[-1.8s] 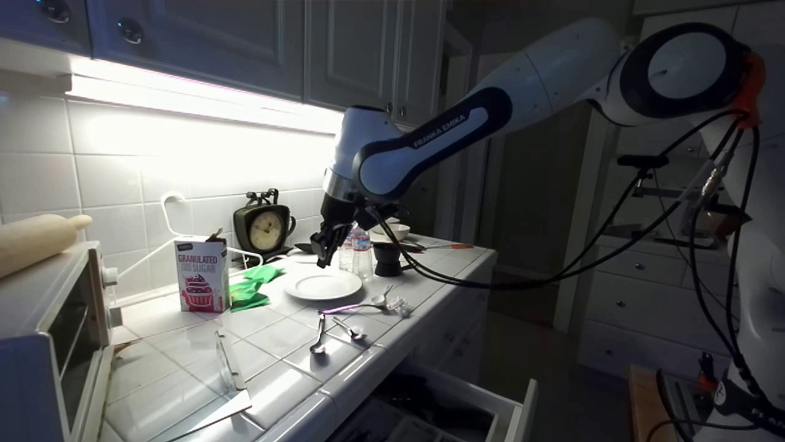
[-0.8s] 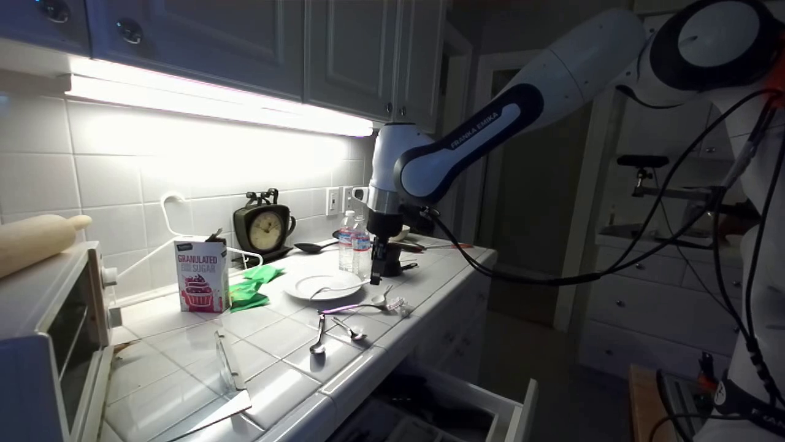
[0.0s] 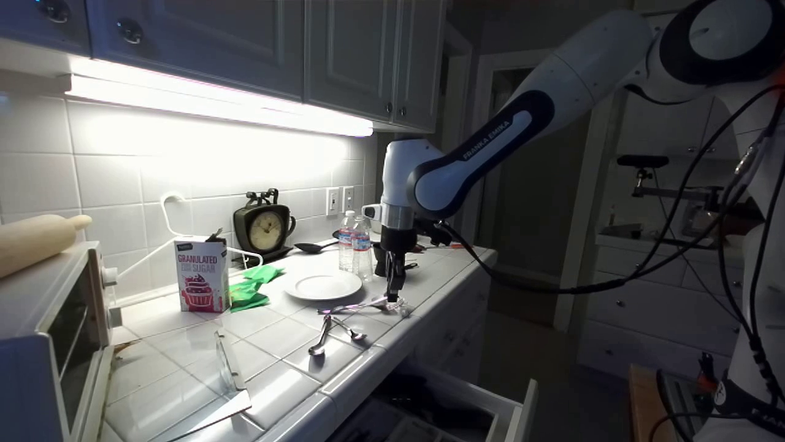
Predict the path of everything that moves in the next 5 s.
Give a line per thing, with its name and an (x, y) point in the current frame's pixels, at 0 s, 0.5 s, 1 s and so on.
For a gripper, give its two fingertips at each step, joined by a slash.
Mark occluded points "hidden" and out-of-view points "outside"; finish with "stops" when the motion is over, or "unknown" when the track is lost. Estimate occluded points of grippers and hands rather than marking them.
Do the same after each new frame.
gripper: (391, 297)/(392, 300) (394, 302)/(395, 306) (395, 310)/(395, 314) (395, 310)/(395, 321) (389, 295)/(386, 317) (379, 292)/(372, 313) (374, 306)/(367, 323) (368, 315)/(365, 321) (366, 313)/(365, 315) (364, 304)/(357, 316) (359, 315)/(356, 319)

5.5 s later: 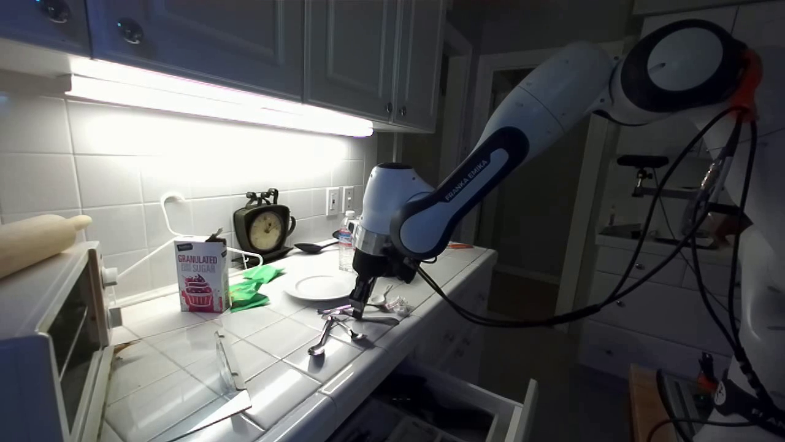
gripper: (357, 316)/(357, 316) (352, 309)/(344, 320) (341, 316)/(337, 321) (338, 317)/(337, 318) (338, 310)/(337, 310) (338, 298)/(338, 299) (344, 302)/(344, 303) (345, 302)/(346, 303) (347, 305)/(347, 306) (350, 309)/(351, 309) (354, 310)/(355, 311)

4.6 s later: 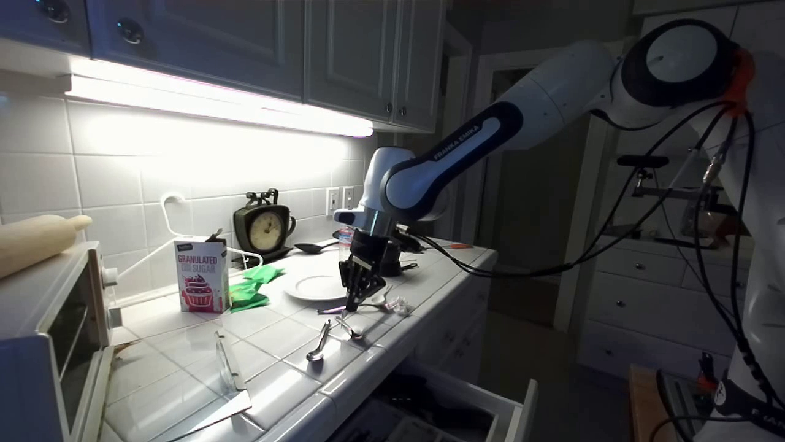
metal fork: (364, 301) (365, 303) (363, 304) (362, 309) (362, 311) (361, 312) stops
gripper: (351, 309)/(352, 310) (355, 311)/(356, 311) (358, 313)/(359, 314) (362, 319)/(364, 320) (364, 319)/(366, 319) (366, 318)/(368, 318) (364, 320)/(366, 320) stops

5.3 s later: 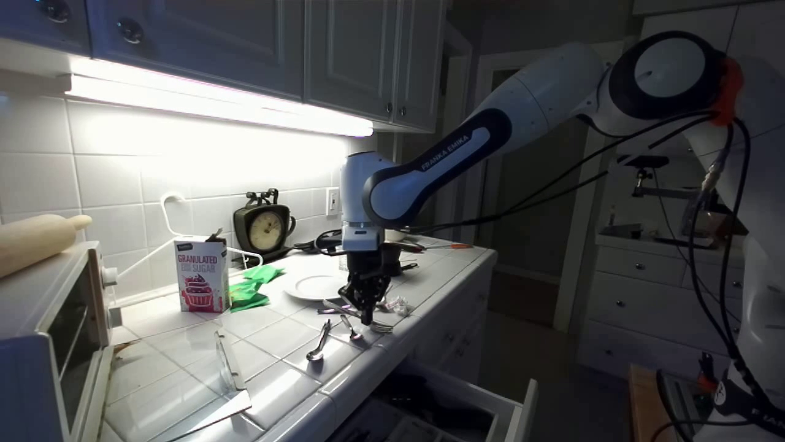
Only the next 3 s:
metal fork: (357, 316) (350, 307) (343, 304) stops
gripper: (367, 322)/(368, 322) (360, 315)/(361, 314) (353, 310)/(354, 309) stops

